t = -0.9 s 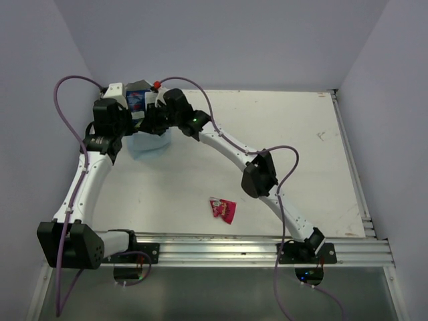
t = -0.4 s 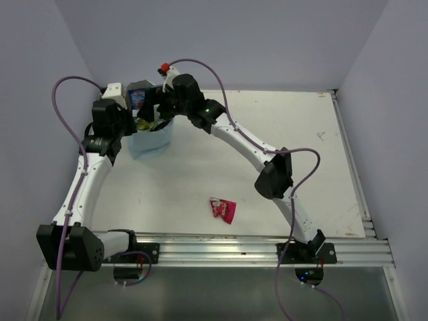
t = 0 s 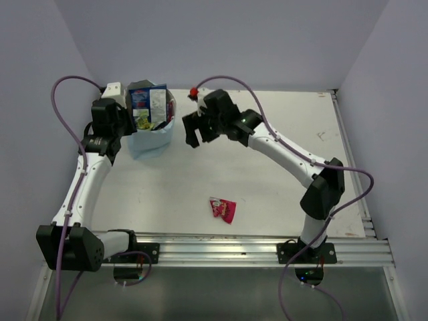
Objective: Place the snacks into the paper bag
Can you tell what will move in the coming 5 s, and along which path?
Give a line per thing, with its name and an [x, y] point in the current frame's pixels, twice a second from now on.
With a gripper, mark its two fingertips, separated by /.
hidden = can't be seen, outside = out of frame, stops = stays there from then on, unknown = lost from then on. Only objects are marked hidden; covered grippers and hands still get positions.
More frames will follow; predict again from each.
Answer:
red snack packet: [223, 209] [223, 209] [223, 209] [221, 207] [189, 149] [160, 106] [163, 112] [163, 113] [163, 113] [165, 114] [178, 115]
light blue paper bag: [150, 122] [150, 122] [152, 122] [152, 122] [152, 122] [152, 122] [153, 122] [153, 122] [154, 123] [155, 123] [172, 127]
yellow-green snack packet: [143, 121] [143, 121] [144, 121] [144, 121] [145, 121] [147, 122] [151, 123] [153, 124] [154, 124] [155, 124] [164, 121]
blue and white snack bag: [149, 104] [149, 104] [151, 105] [151, 105] [151, 105] [152, 106] [153, 106] [154, 106] [154, 106] [156, 107] [172, 107]
robot's left gripper: [130, 121]/[130, 121] [133, 121]/[133, 121] [135, 121]/[135, 121] [135, 121]/[135, 121] [135, 121]/[135, 121] [135, 122]/[135, 122] [135, 122]/[135, 122] [135, 122]/[135, 122] [135, 122]/[135, 122] [136, 122]/[136, 122] [145, 112]/[145, 112]
robot's right gripper: [187, 142]/[204, 132] [221, 203]/[235, 192] [218, 212]/[232, 200] [219, 210]/[222, 208] [174, 118]/[174, 118] [153, 120]/[161, 119] [153, 93]/[170, 89] [174, 97]/[187, 95] [179, 109]/[185, 108] [178, 115]/[178, 115] [195, 111]/[195, 111]

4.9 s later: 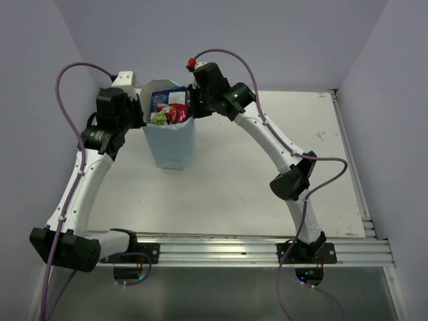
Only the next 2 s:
red snack packet: [175, 113] [196, 133] [203, 140] [209, 144] [213, 146]
light blue paper bag: [169, 124] [196, 146] [203, 148] [209, 150] [212, 151]
yellow-green snack packet: [161, 118] [185, 139] [195, 146] [203, 151] [207, 153]
blue and white snack bag: [169, 104] [196, 126] [202, 131] [206, 134] [209, 136]
robot's left gripper: [142, 112]/[142, 112] [169, 131]/[169, 131] [181, 139]/[181, 139] [189, 142]/[189, 142] [177, 124]/[196, 126]
robot's right gripper: [191, 112]/[191, 112] [219, 132]/[219, 132] [228, 135]/[228, 135] [233, 134]/[233, 134] [223, 130]/[246, 126]

